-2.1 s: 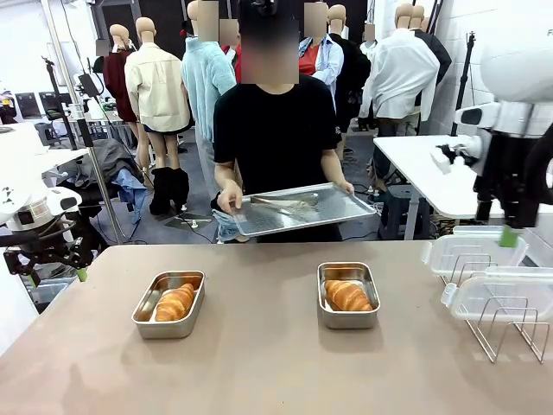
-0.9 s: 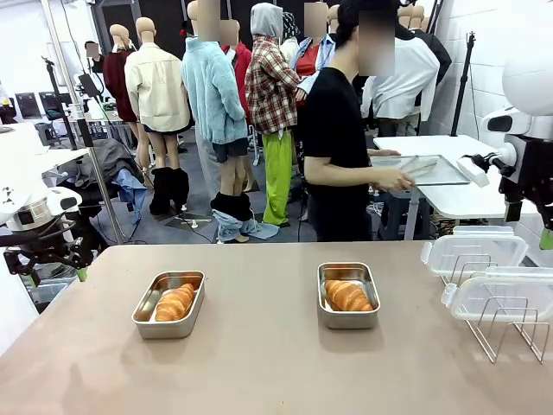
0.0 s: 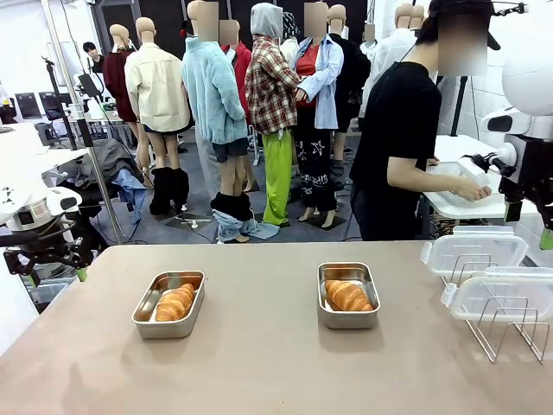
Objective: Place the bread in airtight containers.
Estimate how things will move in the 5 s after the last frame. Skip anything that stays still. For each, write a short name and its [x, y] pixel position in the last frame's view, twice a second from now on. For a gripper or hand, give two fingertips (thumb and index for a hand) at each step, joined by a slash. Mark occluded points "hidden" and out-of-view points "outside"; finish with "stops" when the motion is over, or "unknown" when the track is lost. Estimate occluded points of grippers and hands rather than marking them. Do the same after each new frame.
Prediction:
metal baking tray: [465, 180] [471, 182] [475, 180] stops
hand on the left: [489, 189]/[484, 196] [489, 190]/[486, 198] [469, 193]/[464, 200] [386, 211]/[379, 219] [313, 228]/[308, 234] [276, 239]/[272, 245] [267, 245]/[264, 251] [256, 250]/[252, 257] [244, 253]/[240, 261] [234, 256]/[230, 264] [246, 261]/[243, 269]
hand on the right: [438, 160]/[435, 164] [443, 163]/[447, 161] [439, 164]/[448, 162] [430, 178]/[436, 177] [392, 210]/[396, 213] [368, 232]/[371, 238] [364, 246]/[367, 253] [360, 251]/[364, 258] [352, 249]/[356, 256] [345, 248]/[349, 255] [353, 258]/[356, 265]
robot's right gripper: [517, 222]/[550, 248] [517, 222]/[550, 248] [517, 222]/[550, 248] [517, 222]/[550, 248] [517, 222]/[550, 248] [517, 222]/[550, 248] [517, 222]/[550, 248] [517, 222]/[550, 248] [517, 222]/[550, 248] [517, 222]/[550, 248] [513, 241]/[544, 267]

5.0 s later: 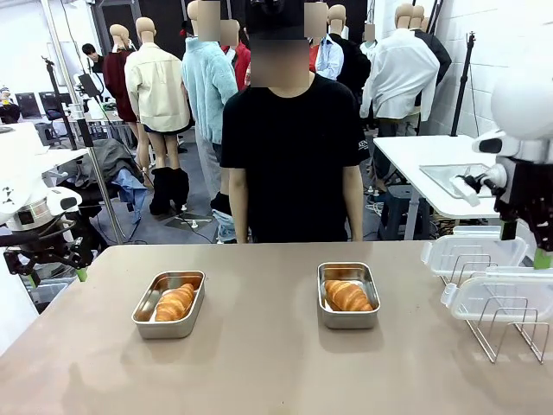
clear plastic lid: [505, 297] [505, 297] [505, 297] [505, 297] [505, 296] [505, 294] [502, 277] [479, 228] [416, 171] [406, 160] [409, 162]
hand on the right: [353, 258]/[356, 265] [358, 258]/[361, 265] [358, 257]/[362, 264] [359, 257]/[362, 264] [359, 257]/[362, 264] [359, 257]/[363, 264] [359, 256]/[363, 263] [353, 246]/[358, 252] [360, 217]/[370, 229] [365, 200]/[380, 214] [371, 185]/[390, 202]
robot's right gripper: [513, 241]/[544, 267] [501, 261]/[524, 289] [496, 271]/[517, 298] [497, 277]/[510, 293] [501, 284]/[504, 287] [501, 284]/[503, 287] [502, 270]/[504, 273] [482, 206]/[483, 207] [415, 149]/[414, 147] [408, 141]/[407, 140] [411, 145]/[409, 144]

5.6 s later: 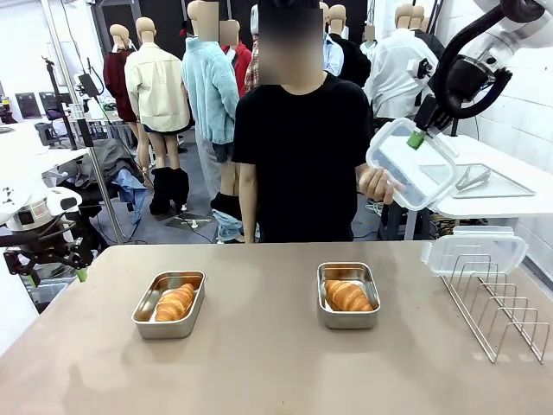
clear plastic lid: [412, 164] [381, 175] [350, 186] [325, 190] [313, 194] [299, 205] [291, 201] [243, 237] [195, 274] [167, 296] [167, 296]
hand on the left: [254, 261]/[251, 269] [250, 262]/[247, 269] [246, 262]/[243, 270] [235, 262]/[231, 270] [237, 262]/[232, 270] [260, 243]/[251, 251] [268, 194]/[263, 213] [220, 231]/[211, 245] [172, 267]/[159, 278] [146, 291]/[131, 300] [152, 293]/[139, 308]
hand on the right: [377, 167]/[402, 188] [363, 175]/[382, 193] [349, 183]/[363, 198] [327, 184]/[340, 200] [320, 189]/[328, 202] [312, 201]/[327, 212] [308, 195]/[304, 206] [265, 229]/[267, 239] [222, 262]/[230, 272] [191, 285]/[201, 296] [179, 293]/[185, 304]
robot's right gripper: [418, 149]/[416, 147] [467, 142]/[473, 139] [519, 176]/outside [519, 200]/outside [519, 195]/outside stops

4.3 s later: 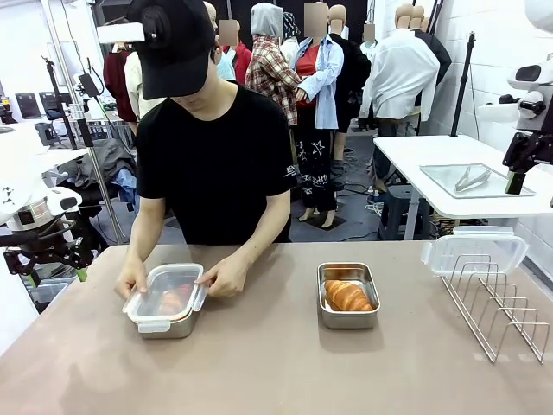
hand on the left: [143, 290]/[128, 297] [149, 292]/[136, 305] [155, 294]/[144, 312] [158, 301]/[149, 316] [165, 308]/[155, 323] [175, 314]/[160, 335] [213, 229]/[206, 239] [243, 251]/[238, 259] [244, 257]/[239, 265] [246, 258]/[242, 266] [253, 259]/[250, 267]
hand on the right: [196, 282]/[207, 292] [184, 290]/[191, 300] [171, 298]/[175, 309] [167, 293]/[177, 301] [168, 284]/[179, 290] [171, 277]/[180, 282] [265, 222]/[274, 227] [333, 248]/[337, 255] [341, 249]/[346, 256] [342, 251]/[347, 258] [349, 256]/[352, 263]

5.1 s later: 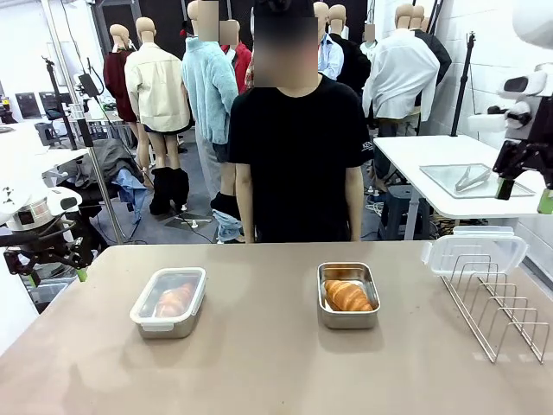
clear plastic lid: [476, 253] [476, 253] [476, 253] [476, 253] [476, 253] [477, 252] [477, 250] [479, 247] [484, 236] [470, 201] [426, 156]
hand on the right: [350, 258]/[353, 265] [356, 258]/[360, 265] [358, 258]/[361, 265] [357, 258]/[360, 265] [356, 258]/[360, 265] [356, 258]/[359, 265] [355, 258]/[359, 265] [355, 258]/[359, 265] [355, 258]/[359, 265] [354, 250]/[359, 257] [365, 214]/[370, 229]
robot's right gripper: [506, 201]/[544, 214] [483, 201]/[502, 216] [473, 213]/[487, 227] [472, 228]/[481, 241] [458, 236]/[461, 249] [457, 244]/[458, 252] [458, 247]/[458, 248] [458, 245]/[458, 246] [460, 240]/[460, 241] [458, 193]/[458, 194] [412, 146]/[412, 147]

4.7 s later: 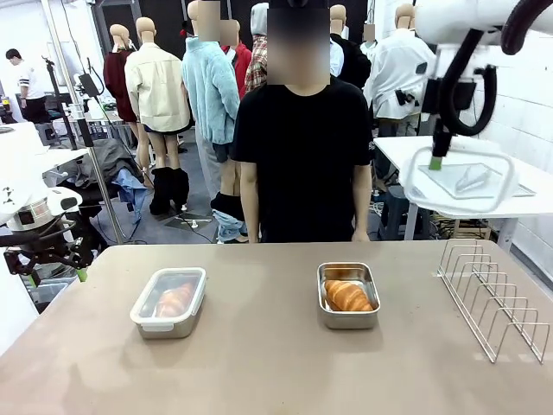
clear plastic lid: [460, 180] [412, 148] [396, 147] [398, 144] [398, 144] [398, 144] [385, 160] [364, 176] [347, 179] [337, 182] [334, 187]
hand on the left: [259, 259]/[256, 267] [259, 259]/[256, 267] [259, 259]/[256, 267] [258, 259]/[255, 267] [257, 259]/[254, 267] [257, 259]/[253, 267] [257, 259]/[253, 267] [253, 260]/[250, 268] [245, 260]/[241, 268] [242, 259]/[237, 267] [245, 255]/[241, 263]
hand on the right: [353, 245]/[359, 252] [372, 196]/[378, 214] [380, 159]/[401, 176] [383, 154]/[408, 171] [385, 152]/[410, 169] [386, 153]/[413, 170] [369, 163]/[399, 183] [347, 183]/[360, 201] [331, 189]/[340, 206] [321, 192]/[330, 209] [319, 196]/[326, 215]
robot's right gripper: [440, 173]/[440, 174] [393, 136]/[393, 138] [381, 140]/[381, 142] [381, 138]/[381, 140] [381, 138]/[381, 140] [382, 137]/[381, 140] [405, 121]/[404, 133] [457, 139]/[468, 155] [486, 175]/[507, 188] [488, 179]/[510, 192] [488, 178]/[510, 191]

